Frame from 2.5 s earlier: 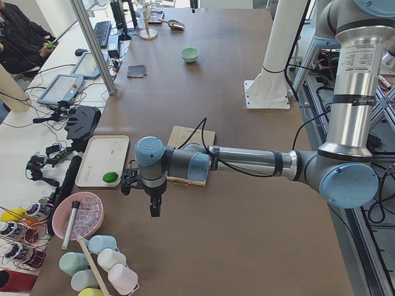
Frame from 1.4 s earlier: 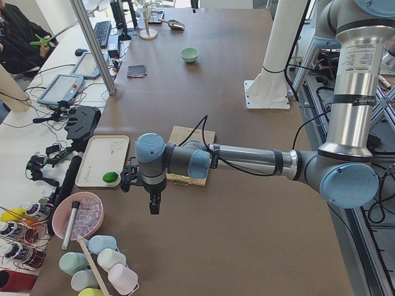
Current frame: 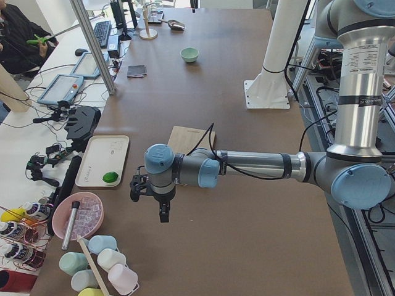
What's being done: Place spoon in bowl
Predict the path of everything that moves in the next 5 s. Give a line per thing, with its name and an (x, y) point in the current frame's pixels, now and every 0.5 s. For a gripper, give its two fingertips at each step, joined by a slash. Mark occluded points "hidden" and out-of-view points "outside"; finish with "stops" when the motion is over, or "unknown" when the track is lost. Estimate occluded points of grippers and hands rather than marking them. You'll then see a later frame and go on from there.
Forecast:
green bowl: (189, 55) (189, 55) (189, 55) (189, 55) (189, 56) (189, 56) (189, 58) (189, 63) (189, 69) (193, 79) (196, 89)
robot's left gripper: (167, 219)/(168, 197) (164, 217)/(166, 195) (162, 215)/(164, 193) (159, 216)/(162, 194) (157, 216)/(160, 195) (157, 216)/(159, 195) (156, 215)/(159, 193) (157, 211)/(159, 189) (157, 212)/(159, 190) (159, 216)/(161, 194) (159, 216)/(160, 194)
robot's right gripper: (193, 14)/(195, 10) (189, 19)/(190, 14) (186, 36)/(186, 30) (188, 49)/(188, 44) (191, 54)/(191, 48) (191, 56)/(192, 52) (191, 56)/(191, 55) (189, 59)/(189, 59) (191, 69)/(191, 68) (193, 81)/(194, 81) (197, 89)/(197, 89)

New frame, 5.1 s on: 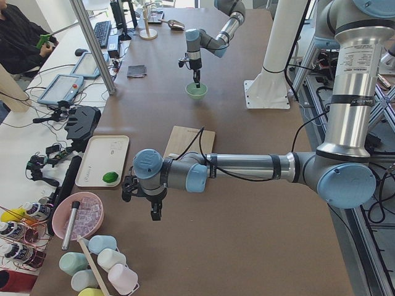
robot's left gripper: (158, 215)/(160, 194) (155, 211)/(158, 190) (148, 181)/(149, 162) (155, 151)/(159, 136) (161, 151)/(167, 137) (169, 155)/(175, 142) (174, 159)/(178, 148) (176, 160)/(179, 152) (177, 161)/(180, 153) stops
robot's right gripper: (197, 90)/(198, 89) (198, 92)/(198, 90) (190, 85)/(193, 80) (183, 76)/(186, 71) (181, 69)/(184, 65) stops

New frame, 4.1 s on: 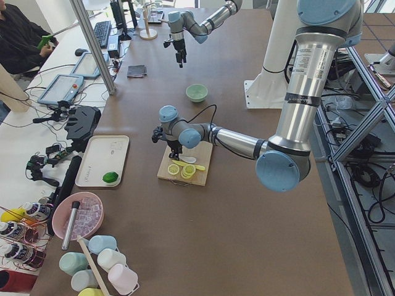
white spoon: (183, 158) (184, 158) (184, 157) (184, 150) (183, 137) (181, 122) (178, 109) hidden hidden hidden hidden
robot's left gripper: (177, 160)/(180, 154) (178, 160)/(180, 154) (178, 159)/(180, 155) (178, 157)/(179, 155) (179, 142)/(180, 140) (176, 119)/(176, 117) (176, 106)/(176, 104) (176, 91)/(175, 88) (185, 89)/(184, 87) (191, 92)/(190, 90) (191, 96)/(189, 90)
robot's right gripper: (181, 69)/(184, 64) (181, 69)/(184, 65) (181, 69)/(184, 65) (180, 69)/(183, 64) (178, 66)/(182, 62) (176, 63)/(180, 59) stops

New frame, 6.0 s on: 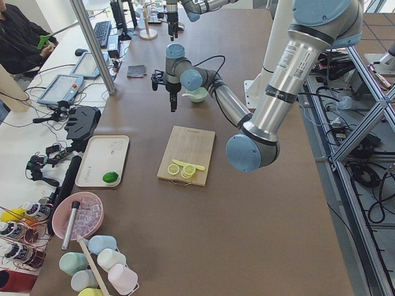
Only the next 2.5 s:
robot's left gripper: (173, 111)/(172, 99) (161, 133)/(164, 120) (162, 175)/(166, 157) (164, 194)/(167, 173) stops
robot's right gripper: (172, 43)/(175, 40) (179, 33)/(180, 28) (186, 24)/(186, 18) (189, 18)/(190, 12) (190, 14)/(191, 8) (192, 14)/(193, 8)

